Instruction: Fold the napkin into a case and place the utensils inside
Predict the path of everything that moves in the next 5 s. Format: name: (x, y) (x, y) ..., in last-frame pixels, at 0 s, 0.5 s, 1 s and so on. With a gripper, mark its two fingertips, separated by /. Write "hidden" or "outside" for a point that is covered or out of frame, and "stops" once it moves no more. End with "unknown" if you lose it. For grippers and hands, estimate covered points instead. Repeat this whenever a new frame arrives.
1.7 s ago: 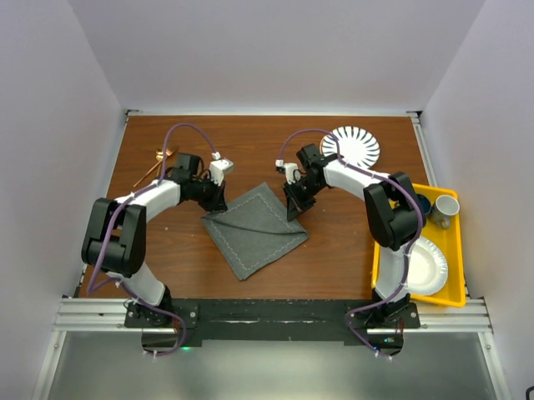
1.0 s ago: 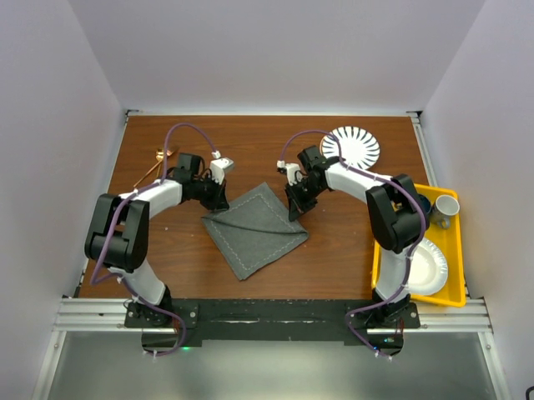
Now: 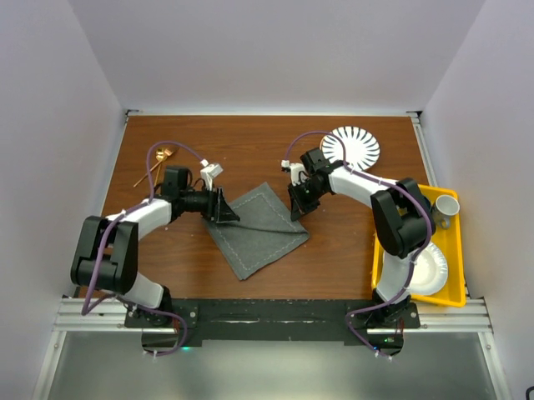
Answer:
robot's left gripper: (234, 215)/(239, 218) (234, 217)/(240, 217) (233, 219)/(237, 217) (233, 219)/(237, 217) (233, 219)/(237, 217) (233, 219)/(236, 217) (233, 220)/(237, 217) (256, 211)/(258, 211) (264, 228)/(265, 228) (250, 214)/(251, 214) (229, 218)/(231, 217)
robot's right gripper: (292, 219)/(292, 219) (293, 220)/(293, 220) (291, 221)/(296, 219) (250, 215)/(262, 210) (245, 239)/(258, 241) (268, 239)/(276, 245) (274, 237)/(281, 245) (273, 213)/(275, 213) (294, 237)/(294, 237) (292, 234)/(292, 234) (292, 230)/(292, 230)

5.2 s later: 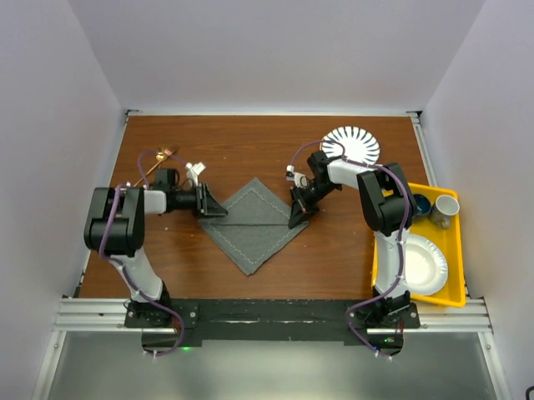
grey cloth napkin: (253, 226) (253, 226) (253, 226) (254, 234) (257, 242) (257, 243) (258, 244) (260, 250) stops
robot's left gripper: (226, 212)/(228, 211) (261, 243)/(262, 254) (262, 257)/(262, 264) (246, 222)/(249, 235) (238, 200)/(245, 208) (244, 201)/(249, 206) (254, 210)/(254, 210) (259, 216)/(259, 217) (262, 218)/(262, 218) (262, 218)/(262, 218) (230, 202)/(234, 216)
robot's right gripper: (291, 226)/(291, 226) (290, 225)/(290, 225) (289, 224)/(289, 224) (295, 241)/(295, 241) (285, 238)/(289, 236) (285, 210)/(293, 207) (290, 234)/(296, 234) (284, 205)/(297, 201) (279, 214)/(288, 207) (277, 215)/(278, 214) (277, 210)/(277, 210)

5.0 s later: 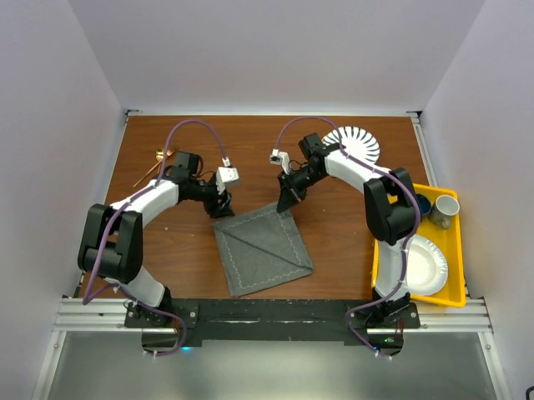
grey cloth napkin: (261, 249) (264, 247) (264, 247) (264, 247) (262, 236) (247, 162) (244, 183) (246, 210) (249, 225) stops
robot's left gripper: (232, 200)/(236, 214) (226, 216)/(229, 228) (223, 204)/(226, 217) (225, 217)/(225, 227) (225, 221)/(225, 221) (216, 161)/(216, 161) (212, 205)/(212, 205) (217, 244)/(217, 244) (220, 235)/(218, 253) (231, 228)/(232, 239) (221, 255)/(221, 256)
robot's right gripper: (277, 210)/(277, 210) (274, 210)/(274, 210) (275, 212)/(275, 212) (276, 213)/(276, 212) (276, 212)/(276, 212) (276, 145)/(276, 145) (270, 192)/(270, 192) (277, 238)/(277, 237) (285, 242)/(277, 218) (290, 216)/(298, 207) (284, 220)/(291, 219)

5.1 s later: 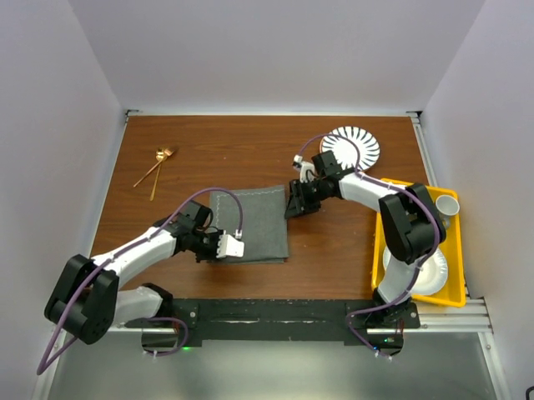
grey cloth napkin: (249, 225) (249, 225) (249, 225) (246, 221) (242, 213) (240, 210) (240, 210) (240, 211) (241, 211) (242, 212) (244, 216)
robot's left gripper: (221, 254)/(221, 256) (247, 229)/(246, 239) (274, 248)/(271, 259) (275, 254)/(275, 255) (274, 219)/(274, 219) (276, 220)/(276, 220) (276, 221)/(276, 221) (273, 225)/(273, 225) (270, 227)/(273, 239) (236, 227)/(237, 232) (220, 247)/(221, 253)
robot's right gripper: (285, 216)/(292, 216) (288, 209)/(292, 210) (290, 218)/(292, 218) (296, 217)/(298, 218) (300, 220)/(302, 221) (281, 222)/(281, 222) (282, 224)/(282, 224) (282, 224)/(282, 224) (290, 205)/(290, 205) (262, 209)/(264, 209) (275, 240)/(277, 241)

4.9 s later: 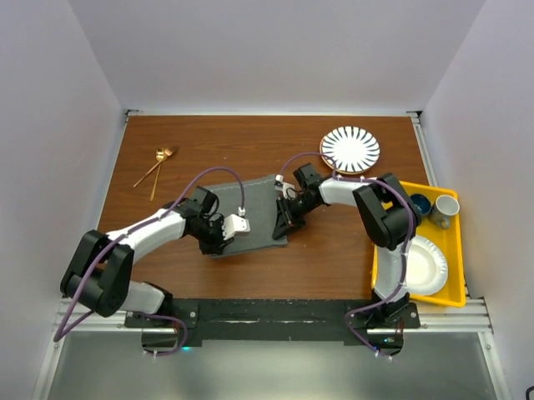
grey cloth napkin: (244, 215) (246, 218) (246, 219) (253, 230) (254, 232) (254, 233) stops
robot's left gripper: (220, 248)/(221, 252) (237, 218)/(238, 227) (233, 216)/(237, 221) (236, 204)/(244, 216) (251, 187)/(259, 188) (230, 209)/(236, 205) (223, 186)/(227, 189) (218, 193)/(223, 196) (216, 194)/(222, 197) stops
robot's right gripper: (274, 237)/(275, 237) (267, 210)/(272, 209) (263, 206)/(269, 207) (266, 208)/(278, 209) (264, 204)/(277, 207) (270, 205)/(280, 210) (285, 183)/(292, 183) (290, 198)/(298, 199) (287, 200)/(290, 201) (281, 196)/(281, 196) (278, 211)/(278, 211)

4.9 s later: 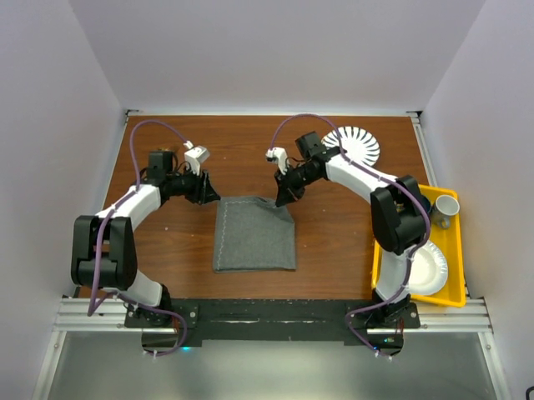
grey cloth napkin: (255, 235) (254, 239) (256, 249) (257, 250) (256, 248) (256, 249) stops
robot's left gripper: (214, 194)/(220, 197) (211, 197)/(216, 200) (207, 195)/(213, 198) (222, 194)/(225, 211) (231, 207)/(231, 220) (232, 222)/(232, 222) (232, 243)/(232, 243) (235, 245)/(235, 245) (235, 245)/(235, 245) (235, 245)/(235, 245) (232, 249)/(232, 249)
robot's right gripper: (277, 204)/(277, 204) (277, 225)/(277, 225) (287, 247)/(287, 247) (288, 250)/(288, 250) (286, 244)/(286, 244) (285, 238)/(285, 238) (291, 245)/(290, 243) (295, 239)/(292, 225) (292, 234)/(297, 225) (290, 229)/(291, 228) (292, 241)/(292, 241)

